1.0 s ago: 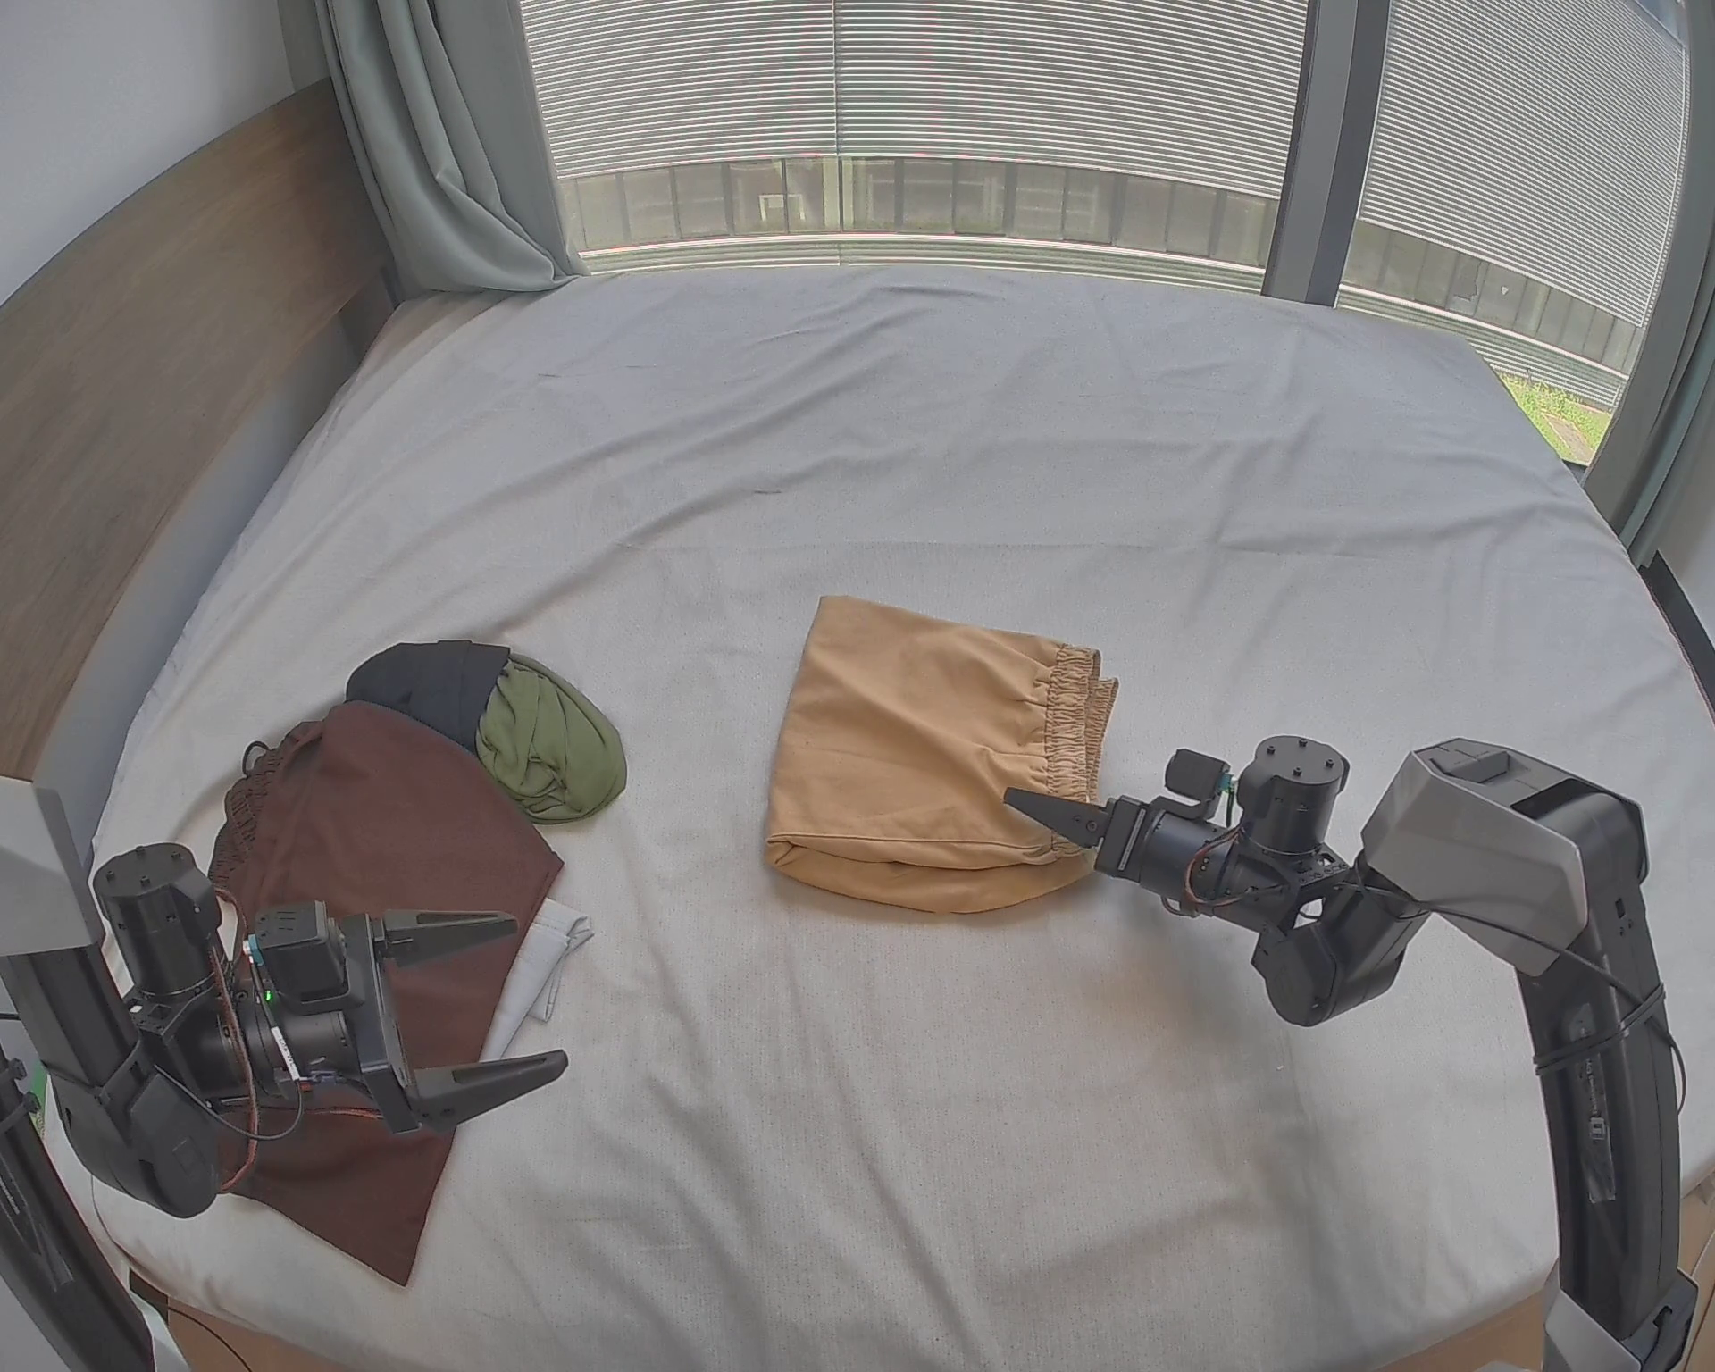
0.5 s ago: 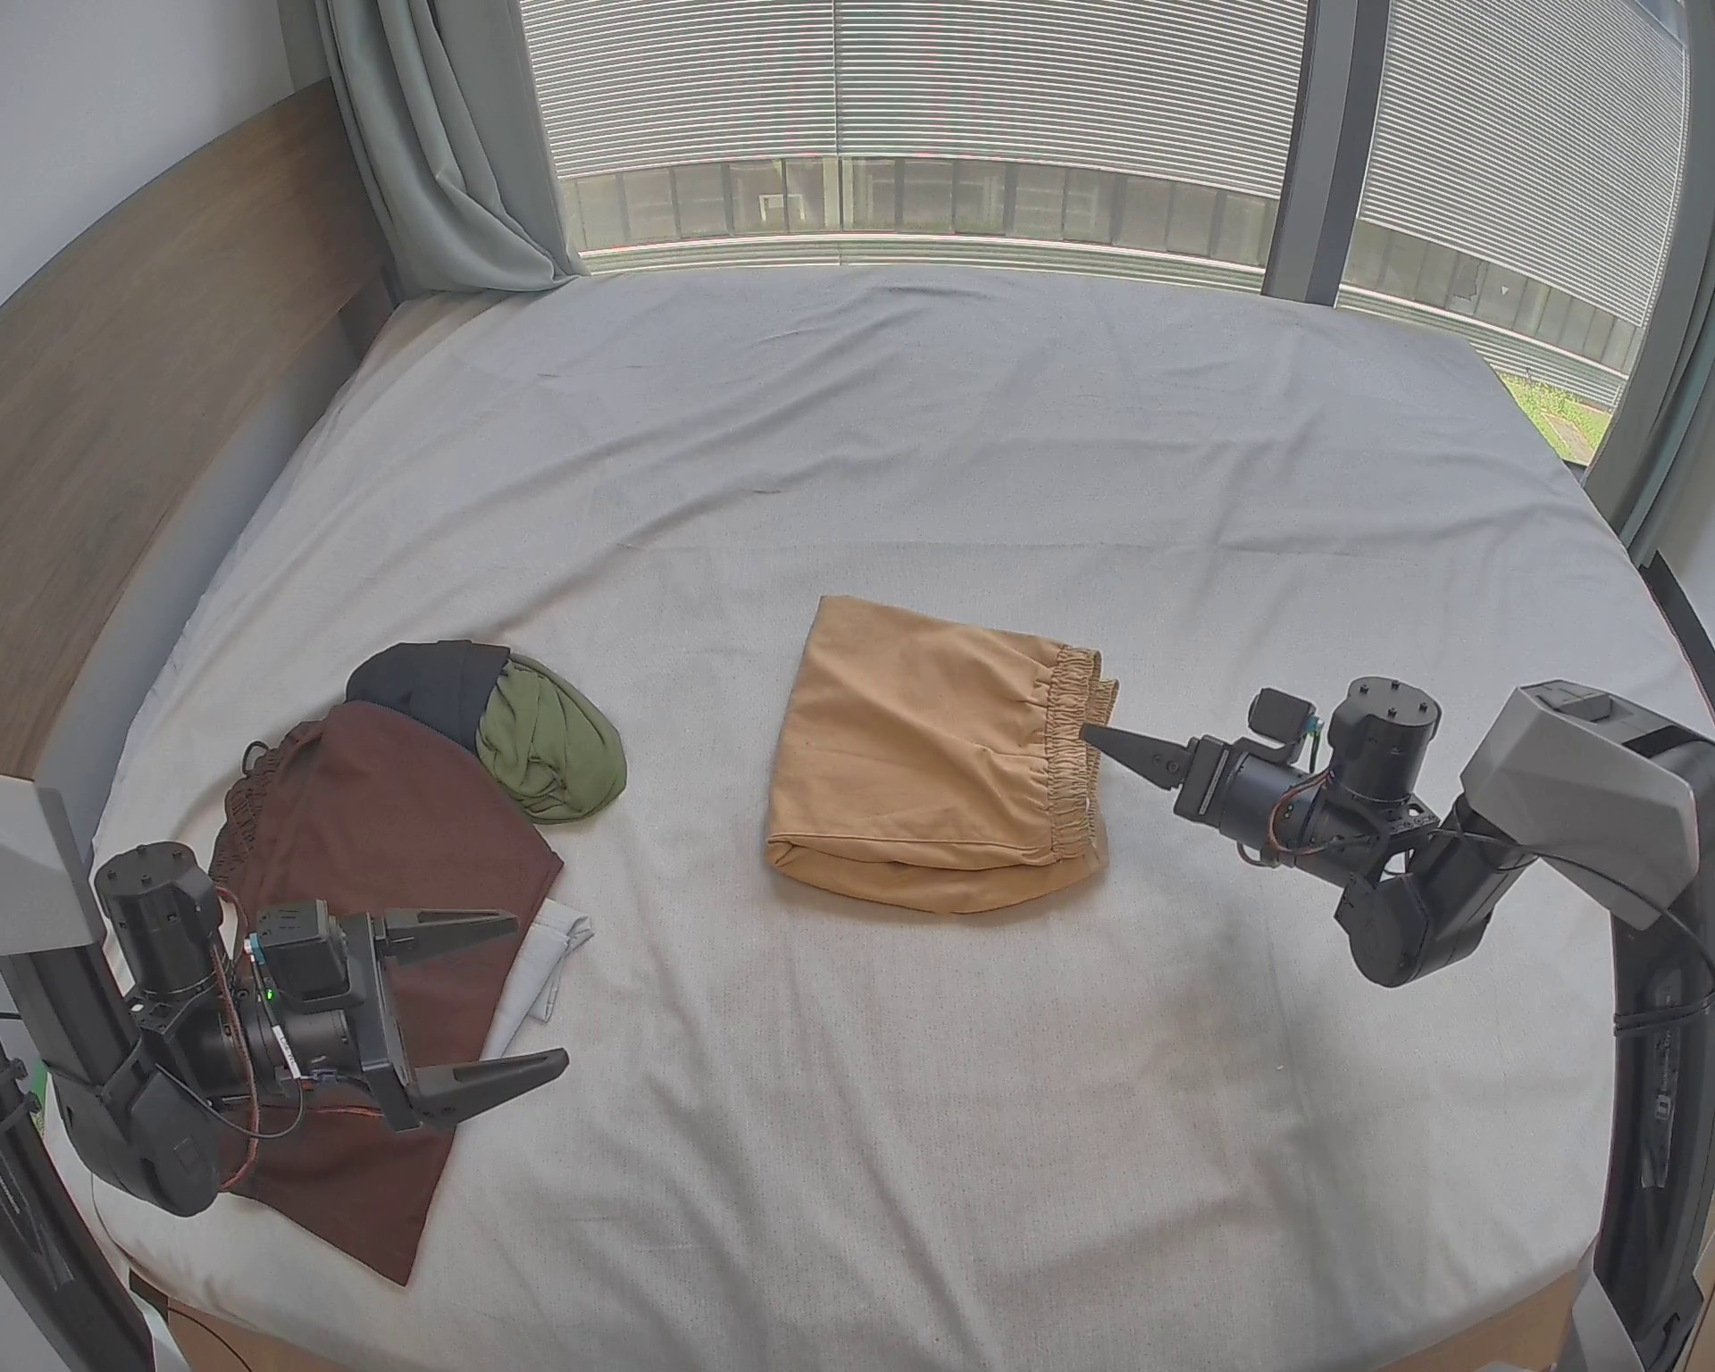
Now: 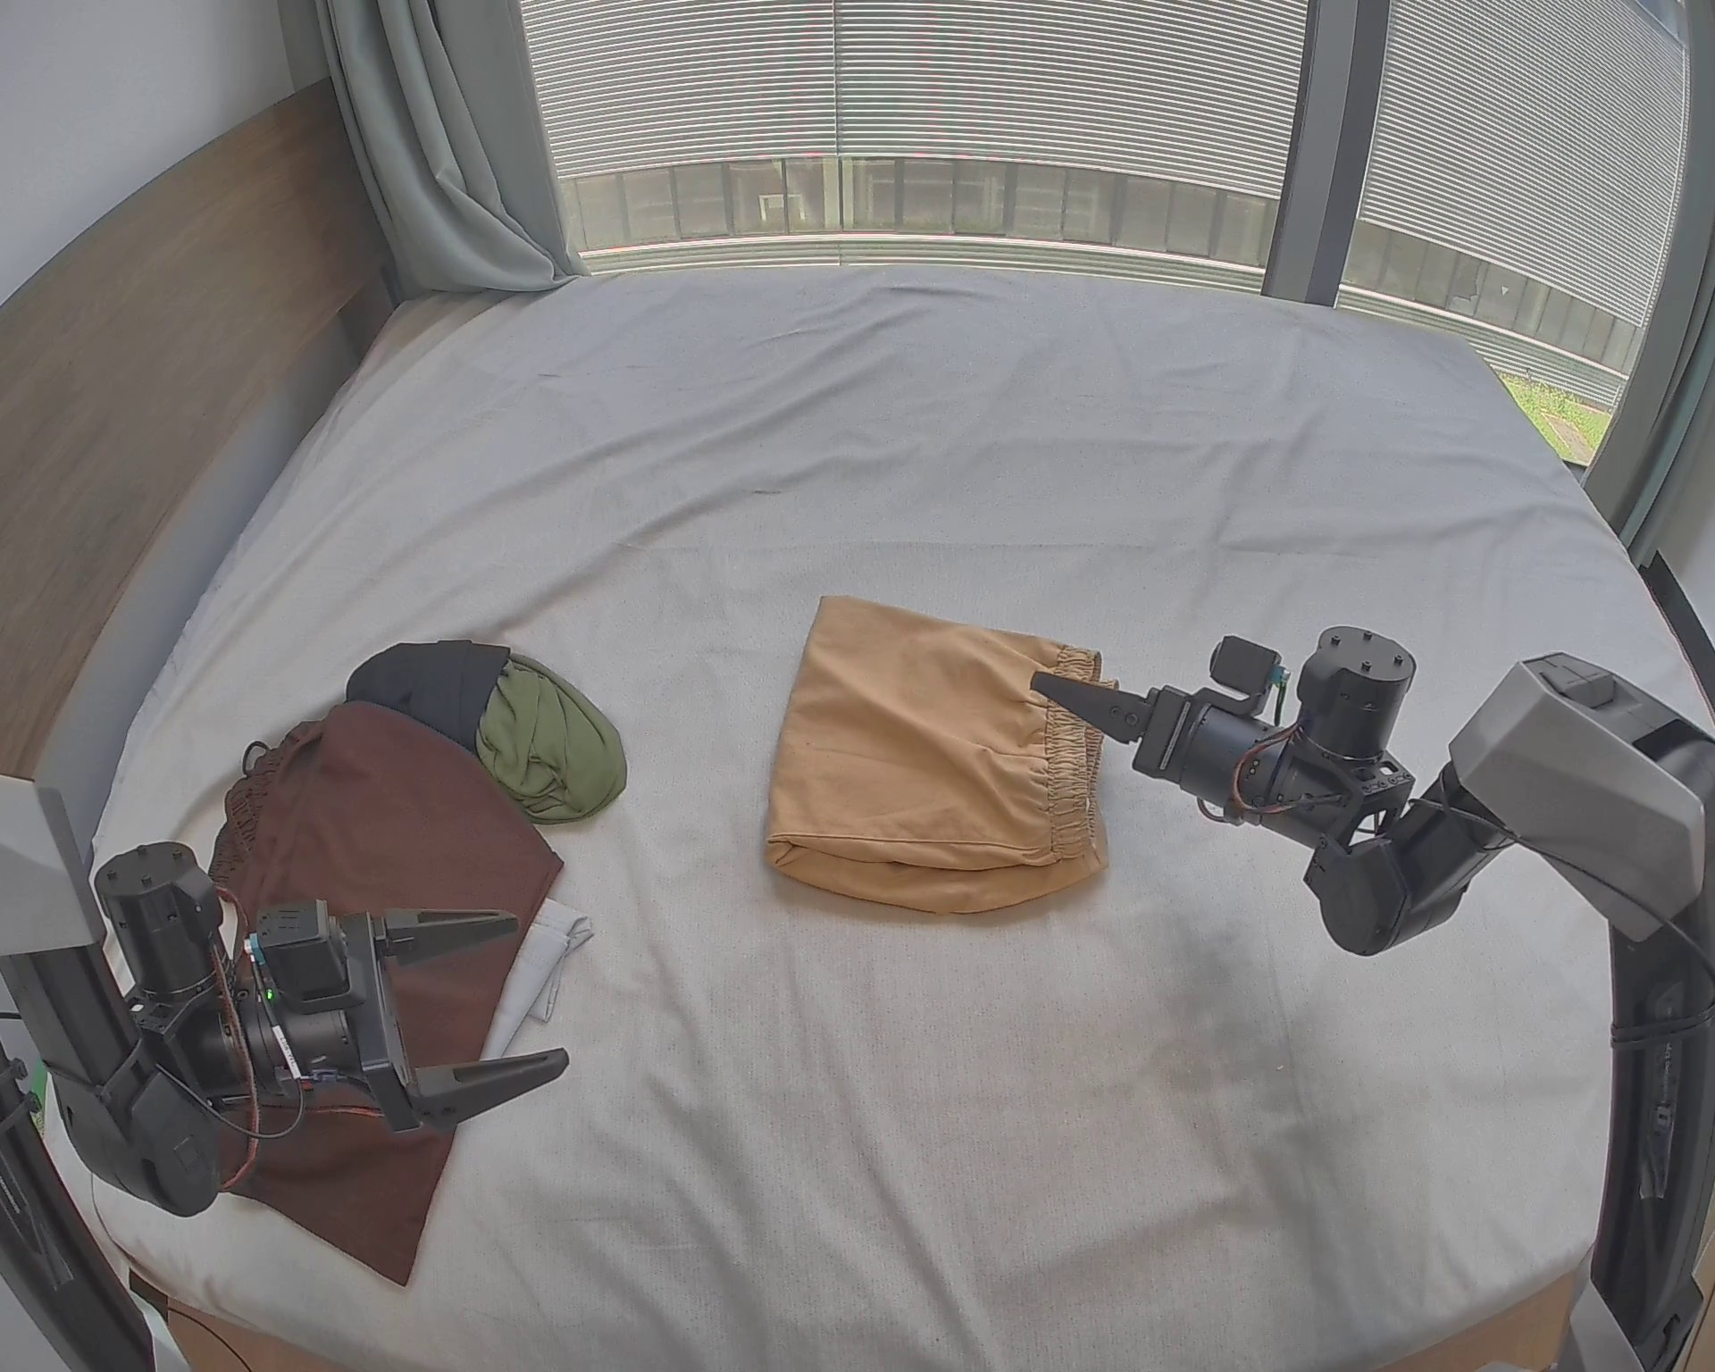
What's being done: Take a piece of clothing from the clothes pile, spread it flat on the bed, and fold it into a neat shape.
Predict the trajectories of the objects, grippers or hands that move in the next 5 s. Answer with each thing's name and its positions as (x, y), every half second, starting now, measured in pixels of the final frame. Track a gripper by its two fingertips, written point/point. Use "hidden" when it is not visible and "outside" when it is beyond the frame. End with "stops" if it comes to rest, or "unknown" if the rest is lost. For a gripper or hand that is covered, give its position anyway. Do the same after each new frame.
robot's left gripper: (516, 927)/(562, 1058) (515, 928)/(561, 1057) (524, 927)/(568, 1061) (545, 931)/(587, 1079) (614, 1049)/(633, 1244) (622, 1068)/(636, 1336) (439, 961)/(530, 1238) (157, 1002)/(273, 1262) (117, 1121)/(249, 1303) (115, 1149)/(246, 1270) (77, 1148)/(202, 1221)
robot's right gripper: (1039, 677)/(1091, 693) (1010, 743)/(1066, 756) (993, 734)/(1052, 740) (1033, 818)/(1105, 781) (1246, 878)/(1325, 803) (1466, 821)/(1539, 748) (1595, 938)/(1655, 838) (1578, 1213)/(1657, 1074) (1625, 1138)/(1713, 1077) (1615, 1149)/(1705, 1086) (1614, 1150)/(1705, 1086)

